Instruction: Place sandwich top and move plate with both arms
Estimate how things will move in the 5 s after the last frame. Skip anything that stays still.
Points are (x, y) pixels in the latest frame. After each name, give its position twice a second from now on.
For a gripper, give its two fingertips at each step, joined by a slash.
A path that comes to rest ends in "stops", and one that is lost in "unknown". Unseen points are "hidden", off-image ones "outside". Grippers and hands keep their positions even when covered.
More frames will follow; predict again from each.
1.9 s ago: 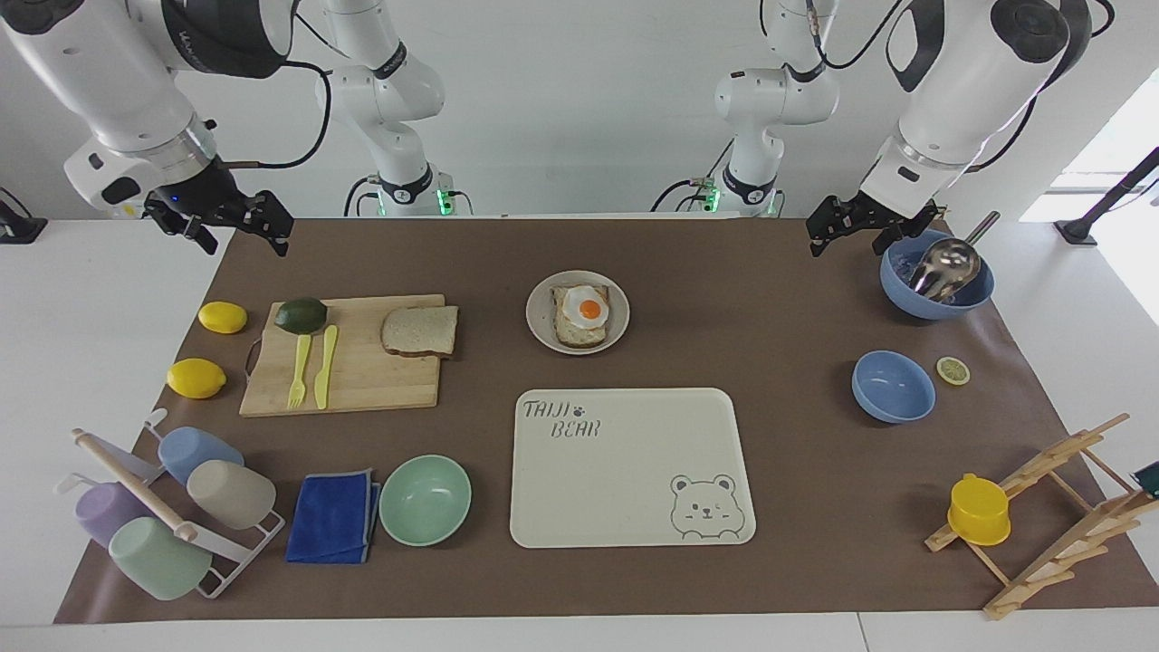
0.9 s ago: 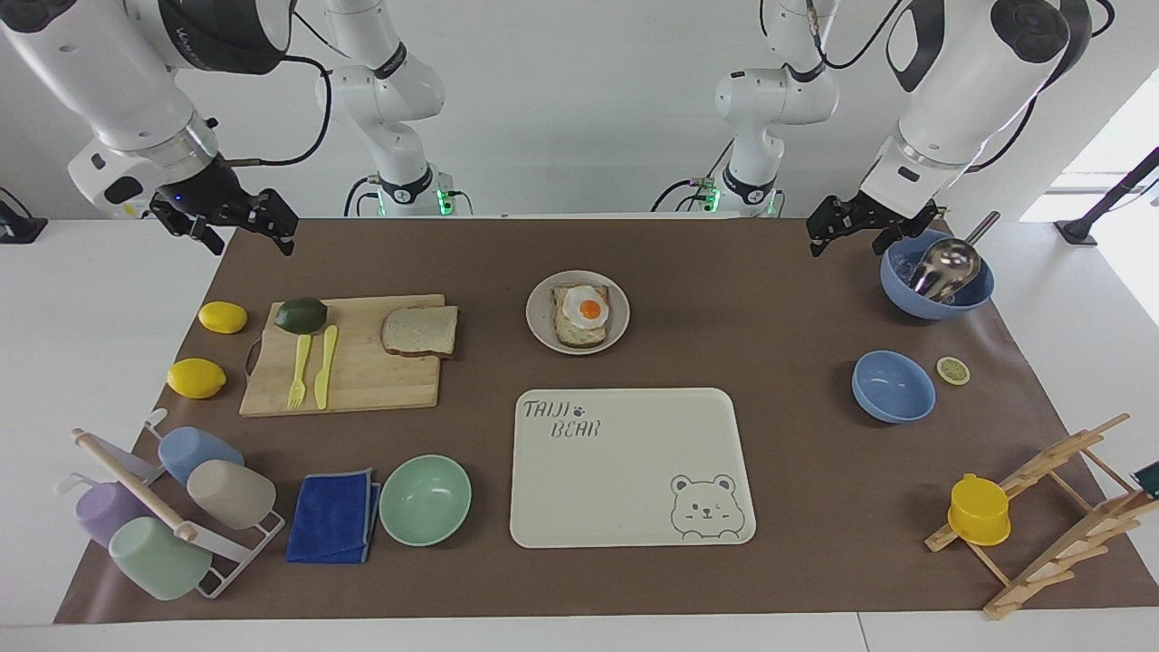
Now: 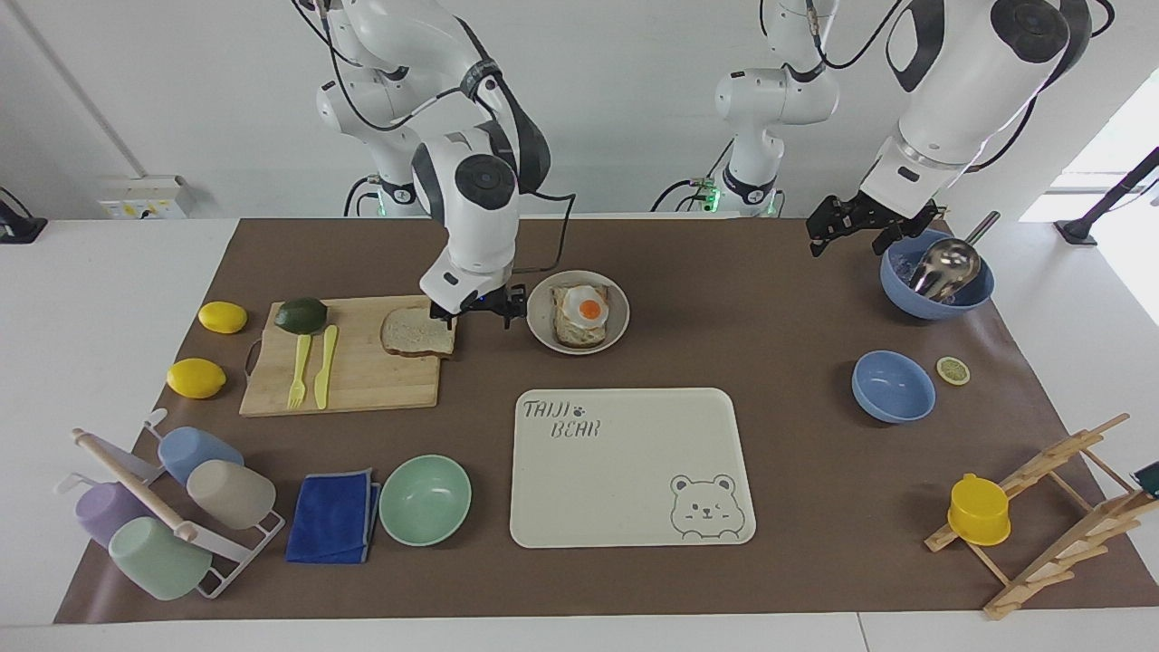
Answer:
plain bread slice: (418, 331) (418, 331) (418, 331) (418, 331) (422, 331) (434, 330) (461, 327) (551, 313) (574, 310) stops
robot's right gripper: (451, 326)/(503, 325) (434, 324)/(481, 328) (421, 327)/(464, 331) (421, 327)/(461, 331) (431, 329)/(451, 331) (455, 322)/(461, 323) (515, 303)/(519, 304) (583, 294)/(587, 294) (595, 295)/(599, 295) (602, 295)/(606, 295) (597, 299)/(614, 298)

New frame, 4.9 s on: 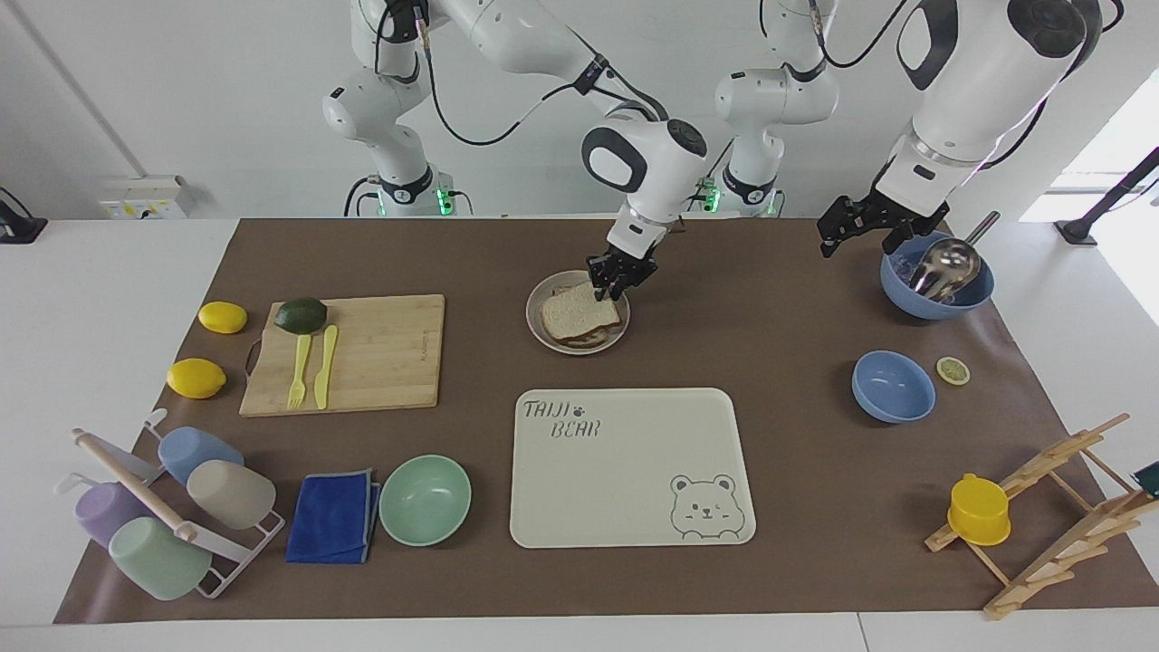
plain bread slice: (579, 312) (579, 312) (579, 312) (579, 312) (579, 312) (579, 312) (578, 312) (576, 309) (576, 310) (622, 349) (647, 409)
round beige plate: (578, 312) (578, 312) (578, 312) (578, 312) (578, 312) (578, 312) (578, 312) (578, 310) (581, 312) (627, 348) (651, 405)
toast with fried egg: (581, 315) (581, 315) (581, 315) (581, 315) (581, 315) (581, 315) (580, 315) (579, 314) (581, 315) (627, 352) (651, 410)
robot's left gripper: (829, 251)/(886, 248) (828, 255)/(884, 252) (783, 270)/(836, 267) (662, 290)/(708, 289) (623, 300)/(665, 300) (614, 299)/(646, 300) (615, 302)/(635, 302) (621, 303)/(624, 304) (625, 304)/(627, 304) (697, 335)/(699, 335) (705, 418)/(707, 418)
robot's right gripper: (600, 299)/(612, 298) (587, 299)/(631, 298) (477, 302)/(533, 308) (344, 260)/(404, 268) (290, 249)/(350, 256) (269, 250)/(330, 255) (262, 252)/(325, 251) stops

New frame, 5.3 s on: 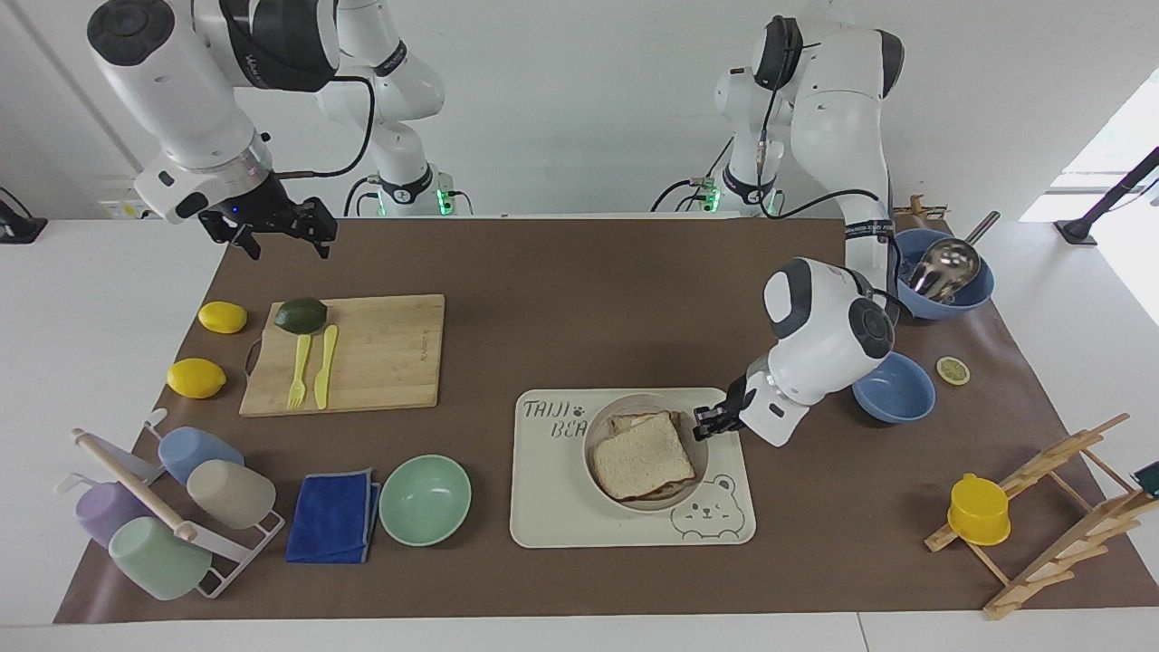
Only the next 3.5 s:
robot's left gripper: (701, 434)/(703, 434) (697, 436)/(698, 436) (695, 437)/(701, 436) (707, 435)/(748, 433) (819, 394)/(867, 389) (861, 279)/(918, 274) (829, 240)/(885, 236) (845, 231)/(901, 226)

